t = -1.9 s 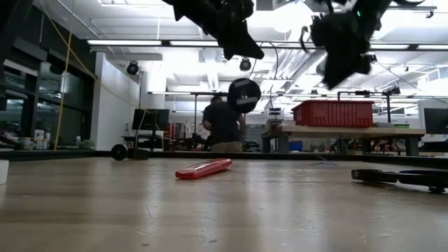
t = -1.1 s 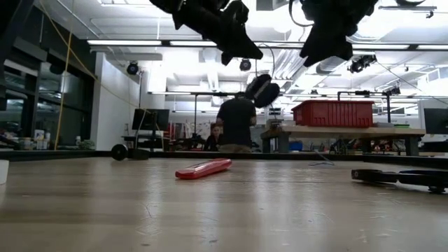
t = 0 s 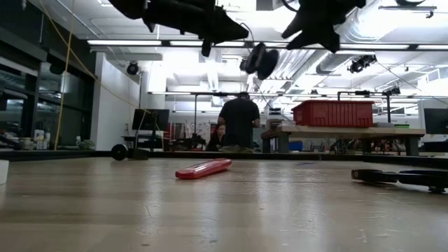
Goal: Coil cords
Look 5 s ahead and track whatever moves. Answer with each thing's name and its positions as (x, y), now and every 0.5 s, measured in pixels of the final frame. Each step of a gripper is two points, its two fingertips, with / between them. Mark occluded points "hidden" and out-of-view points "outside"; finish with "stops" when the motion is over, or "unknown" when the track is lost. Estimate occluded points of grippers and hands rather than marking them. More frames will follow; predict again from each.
black spool of blue wire: (261, 62) (255, 62) (246, 61) (248, 58) (250, 55) (250, 56) (244, 53) (261, 31) (272, 21) (274, 25) (278, 32)
blue cord: (274, 111) (272, 109) (271, 107) (268, 106) (265, 105) (263, 105) (261, 105) (244, 114) (238, 121) (239, 128) (232, 130)
robot's left gripper: (247, 29)/(247, 29) (251, 18)/(251, 18) (252, 13)/(252, 13) (251, 12)/(251, 12) (251, 11)/(251, 11) (252, 11)/(252, 11) (247, 16)/(247, 16) (234, 44)/(234, 44) (232, 55)/(232, 55) (235, 64)/(235, 62) (229, 63)/(230, 51)
robot's right gripper: (282, 40)/(286, 50) (260, 46)/(265, 52) (258, 44)/(262, 51) (255, 44)/(260, 50) (255, 45)/(259, 50) (252, 44)/(256, 49) (249, 52)/(249, 52) (268, 29)/(268, 29) (280, 16)/(280, 16) (281, 17)/(281, 17) (283, 23)/(283, 23)

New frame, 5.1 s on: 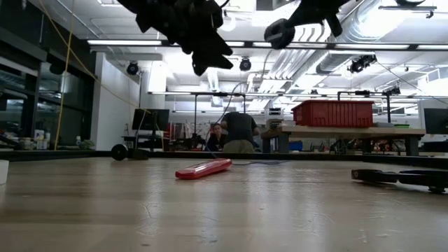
black spool of blue wire: (279, 34) (285, 45) (262, 42) (258, 31) (258, 30) (258, 28) (258, 27) (251, 31) (226, 83) (205, 152) (224, 152)
blue cord: (230, 130) (231, 130) (225, 131) (230, 128) (230, 128) (230, 128) (230, 128) (226, 129) (216, 128) (217, 114) (208, 100)
red utility knife: (204, 169) (204, 169) (204, 169) (204, 169) (204, 169) (204, 169) (204, 169) (204, 169) (199, 171) (192, 174) (192, 174)
robot's left gripper: (229, 62)/(229, 49) (231, 57)/(231, 51) (239, 44)/(242, 36) (243, 41)/(247, 32) (257, 50)/(263, 41) (251, 44)/(257, 38) (256, 43)/(263, 38) (259, 39)/(259, 39) (236, 49)/(236, 49) (237, 8)/(237, 8) outside
robot's right gripper: (285, 27)/(285, 27) (289, 36)/(289, 36) (265, 32)/(265, 32) (260, 21)/(260, 21) (259, 18)/(259, 18) (259, 18)/(259, 18) (259, 17)/(259, 17) (259, 17)/(259, 17) (264, 39)/(266, 41) (274, 37)/(282, 47) (292, 41)/(296, 53)

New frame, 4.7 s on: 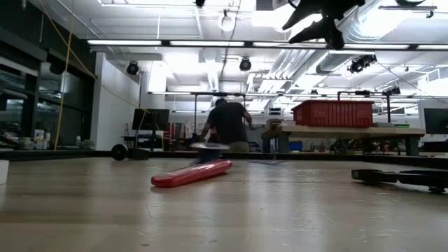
black spool of blue wire: (209, 154) (234, 150) (244, 150) (214, 156) (204, 157) (204, 156) (203, 156) (203, 156) (203, 156) (202, 156) (221, 157)
blue cord: (220, 105) (200, 97) (192, 91) (202, 92) (184, 94) (190, 91) (196, 88) (196, 87) (189, 85) (190, 84) (190, 94)
robot's right gripper: (282, 31)/(288, 43) (296, 59)/(301, 69) (296, 78)/(301, 85) (251, 91)/(259, 100) (218, 131)/(228, 142) (202, 138)/(212, 147) (209, 132)/(219, 138) (211, 141)/(220, 145) (211, 143)/(220, 147) (207, 147)/(217, 151) (213, 150)/(223, 154)

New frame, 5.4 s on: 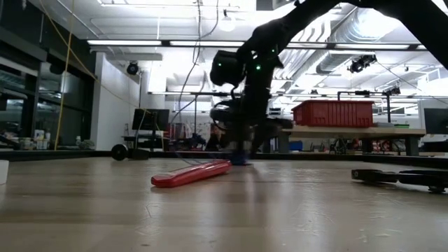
black spool of blue wire: (239, 157) (280, 158) (328, 157) (325, 159) stops
blue cord: (188, 105) (188, 130) (232, 132) (231, 148) (229, 154) (225, 162) stops
robot's left gripper: outside outside (220, 6)/(220, 6) (193, 80)/(194, 78) (191, 85)/(195, 74) (207, 76)/(212, 65) (215, 71)/(221, 58) (215, 71)/(221, 58) (214, 72)/(221, 59) (214, 72)/(221, 59) (221, 82)/(227, 70)
robot's right gripper: (244, 158)/(254, 158) (284, 155)/(292, 153) (327, 152)/(337, 151) (333, 130)/(342, 132) (332, 130)/(341, 132) (332, 130)/(342, 133) (345, 133)/(354, 135) (360, 135)/(369, 136) (376, 148)/(386, 149) (374, 136)/(383, 139) (350, 131)/(359, 135)

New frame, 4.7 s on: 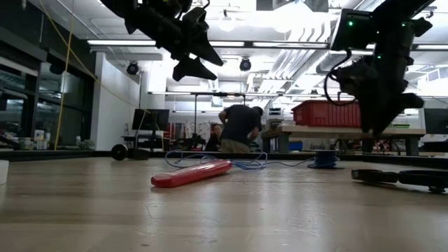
black spool of blue wire: (325, 159) (325, 159) (325, 159) (325, 159) (325, 159) (323, 159) (314, 157) (314, 141) (316, 122) (315, 97) (299, 49)
blue cord: (225, 162) (225, 162) (225, 162) (225, 162) (225, 162) (225, 162) (226, 162) (228, 161) (230, 160) (232, 158) (234, 151)
robot's left gripper: (215, 74)/(221, 61) (233, 90)/(239, 79) (278, 118)/(287, 108) (291, 146)/(301, 136) (299, 140)/(309, 131) (294, 153)/(306, 147) (292, 156)/(304, 150) (291, 154)/(302, 148) (273, 101)/(279, 91) (247, 41)/(251, 31) (237, 12)/(241, 3)
robot's right gripper: (365, 133)/(374, 136) (335, 130)/(344, 135) (332, 140)/(340, 145) (332, 138)/(338, 143) (330, 145)/(336, 151) (325, 147)/(331, 155) (323, 148)/(324, 150) (314, 138)/(314, 138) (324, 118)/(324, 118) (320, 81)/(320, 81) (308, 37)/(308, 37)

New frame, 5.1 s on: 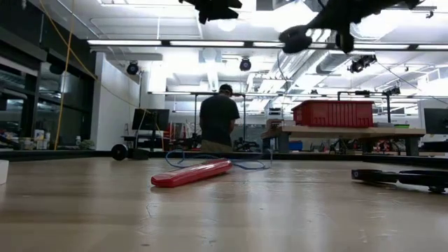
black spool of blue wire: (295, 39) (277, 11) hidden hidden hidden hidden hidden hidden hidden hidden hidden
blue cord: (234, 149) (230, 138) (228, 132) (227, 129) (227, 127) (226, 124) (225, 123) (223, 127) (227, 134) (220, 137) (216, 137)
robot's left gripper: (237, 11)/(240, 2) (237, 17)/(237, 2) (252, 5)/outside (253, 10)/outside (254, 10)/outside (256, 6)/outside outside outside outside (245, 8)/(245, 3) (225, 3)/outside
robot's right gripper: (304, 28)/(304, 28) outside outside outside outside outside outside outside outside outside outside

